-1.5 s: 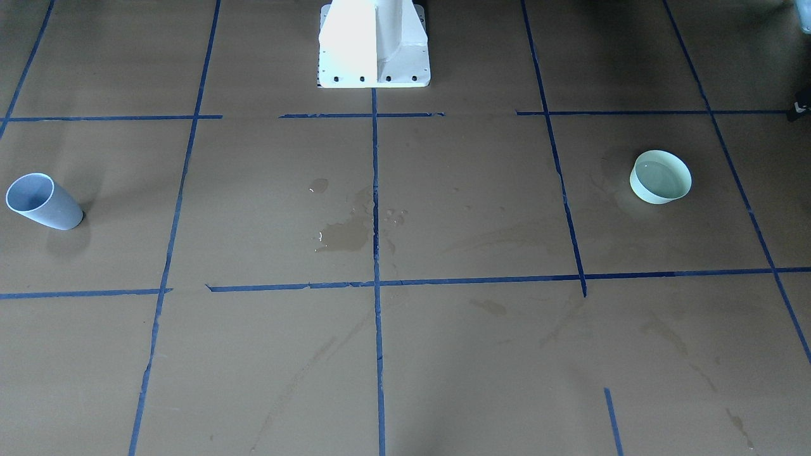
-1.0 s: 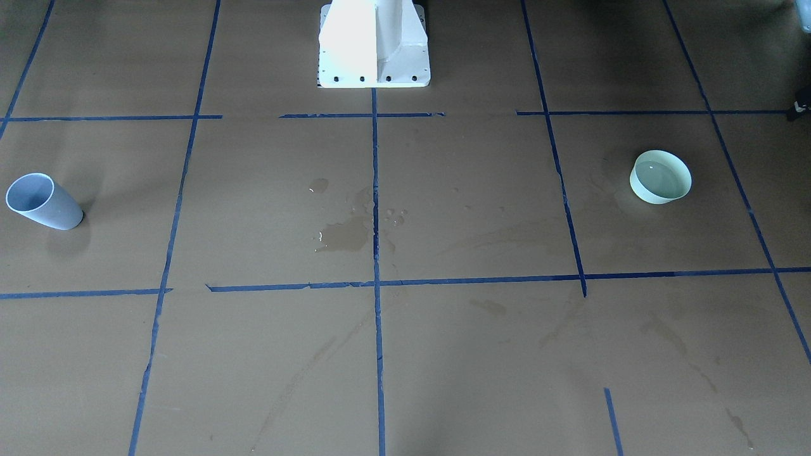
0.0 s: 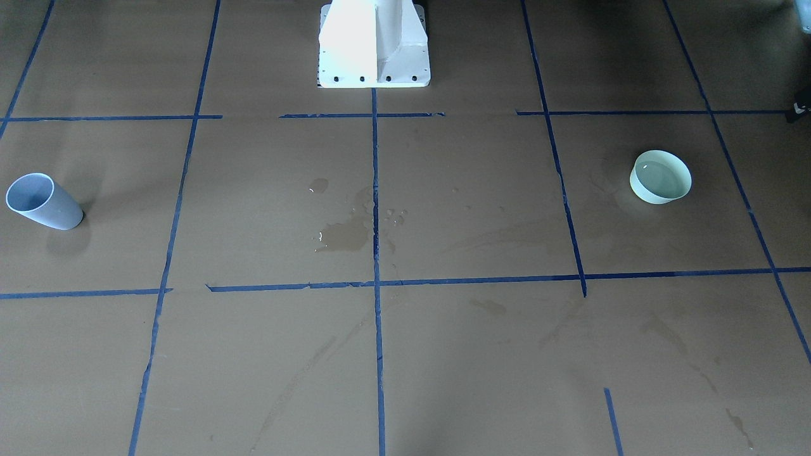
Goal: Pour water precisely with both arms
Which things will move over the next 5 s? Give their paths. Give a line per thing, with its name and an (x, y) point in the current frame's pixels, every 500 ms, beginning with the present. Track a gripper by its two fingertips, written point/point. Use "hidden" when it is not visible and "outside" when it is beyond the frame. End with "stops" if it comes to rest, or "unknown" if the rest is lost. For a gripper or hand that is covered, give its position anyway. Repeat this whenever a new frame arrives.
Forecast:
pale green bowl: (660, 177) (660, 177) (660, 177) (660, 177) (660, 177) (653, 179) (609, 188) (536, 194) (446, 184) (396, 180) (378, 180)
robot's left gripper: outside/(789, 120) (803, 135)/(760, 130) (752, 153)/(711, 152) (716, 173)/(678, 174) (697, 175)/(666, 175) (676, 178)/(675, 178) (645, 193)/(644, 193) (550, 195)/(548, 195) (456, 183)/(455, 183) (416, 181)/(415, 181) (399, 183)/(398, 183)

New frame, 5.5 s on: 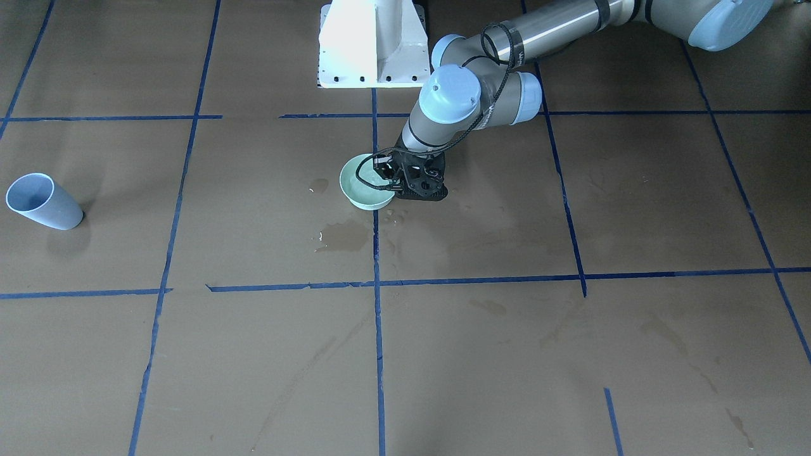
robot's left gripper: (400, 186)/(389, 185) (425, 176)/(386, 172) (438, 163)/(397, 158) (442, 161)/(401, 155) (442, 161)/(401, 155) (442, 161)/(401, 155) (442, 161)/(401, 155) (443, 162)/(402, 156) (443, 162)/(402, 156) (447, 159)/(406, 153) (450, 157)/(409, 151)
robot's right gripper: outside outside outside (40, 141)/outside (58, 152)/(10, 158) (62, 163)/(11, 166) (61, 176)/(11, 175) (63, 186)/(11, 184) (71, 191)/(20, 190) stops

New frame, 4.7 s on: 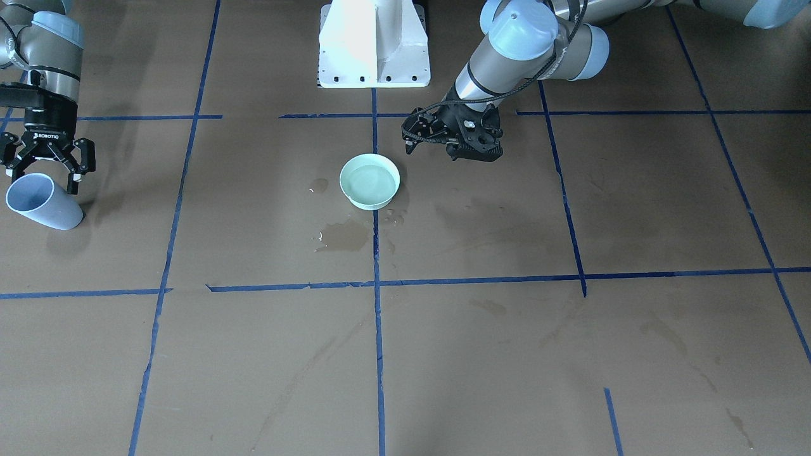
light blue cup: (44, 201) (45, 201) (45, 201) (45, 202) (42, 202) (41, 203) (41, 204) (41, 205) (78, 202) (118, 199) (164, 192)
robot's left gripper: (449, 158)/(408, 152) (451, 157)/(410, 152) (452, 158)/(411, 152) (453, 159)/(412, 154) (454, 159)/(413, 154) (454, 159)/(413, 154) (454, 159)/(413, 154) (455, 159)/(413, 154) (455, 159)/(414, 154) (464, 160)/(423, 155) (485, 161)/(445, 158)
robot's right gripper: (70, 194)/(18, 191) (76, 196)/(25, 194) (76, 198)/(24, 196) (79, 199)/(26, 197) (70, 203)/(17, 200) (69, 207)/(15, 204) (70, 212)/(18, 209) (66, 218)/(18, 214) (76, 217)/(28, 216) (113, 204)/(63, 206) (199, 195)/(151, 199)

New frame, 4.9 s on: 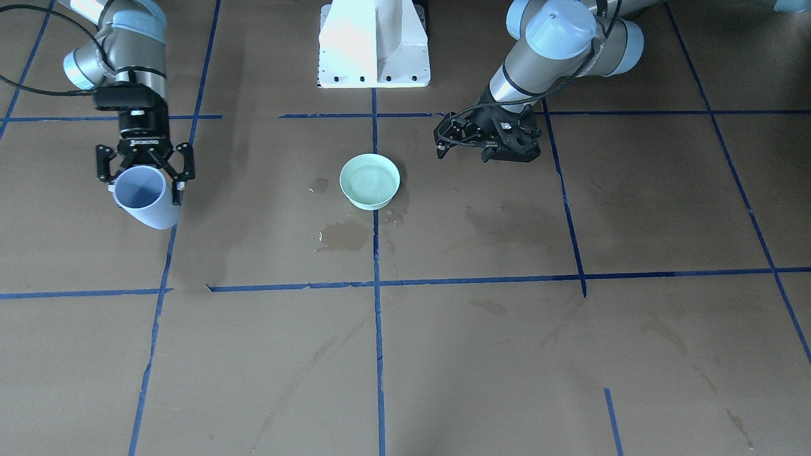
light blue cup: (147, 196) (213, 178) (266, 164) (290, 159) (307, 157) (307, 160) (306, 160) (307, 160) (313, 161) stops
robot's left gripper: (480, 160)/(439, 156) (502, 162)/(462, 161) (512, 162)/(472, 161) (516, 160)/(476, 159) (520, 160)/(480, 160) stops
robot's right gripper: (175, 199)/(126, 203) (256, 178)/(211, 183) (298, 159)/(257, 163) (321, 152)/(282, 152) (330, 158)/(294, 155) (326, 163)/(299, 153) (319, 164)/(301, 150) (317, 163)/(306, 148) (323, 164)/(318, 150) (328, 167)/(327, 152) (323, 166)/(328, 151)

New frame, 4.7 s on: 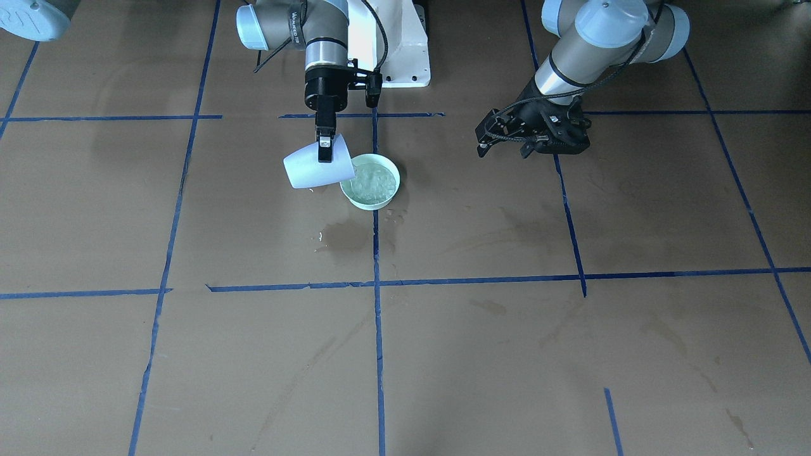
light blue cup: (319, 163) (317, 162) (315, 162) (308, 159) (291, 155) (275, 150) (225, 156) (156, 168) (87, 180) (53, 197) (41, 216)
robot's right gripper: (326, 167)/(328, 152) (321, 166)/(330, 151) (319, 164)/(331, 149) (322, 166)/(315, 151) (330, 164)/(301, 156) (289, 151)/(246, 150) (222, 159)/(175, 158) (139, 169)/(91, 170) (85, 195)/(38, 192) (79, 217)/(33, 213) (67, 229)/(22, 223)

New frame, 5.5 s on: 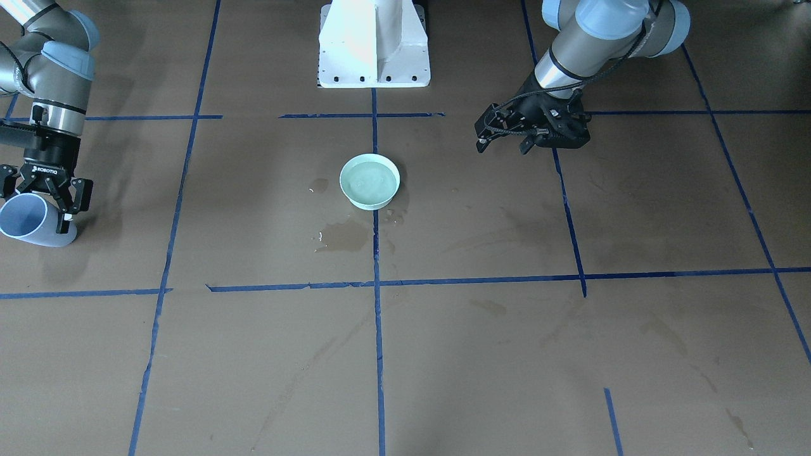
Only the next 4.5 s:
robot's left gripper: (519, 152)/(479, 150) (519, 151)/(479, 149) (518, 149)/(478, 147) (517, 149)/(477, 146) (495, 144)/(455, 145) (459, 141)/(417, 143) (437, 157)/(396, 161) (419, 169)/(379, 174) (413, 172)/(377, 177) (403, 176)/(381, 179)
robot's right gripper: (58, 233)/(15, 227) (60, 231)/(10, 223) (45, 224)/outside (5, 219)/outside outside outside outside outside outside outside

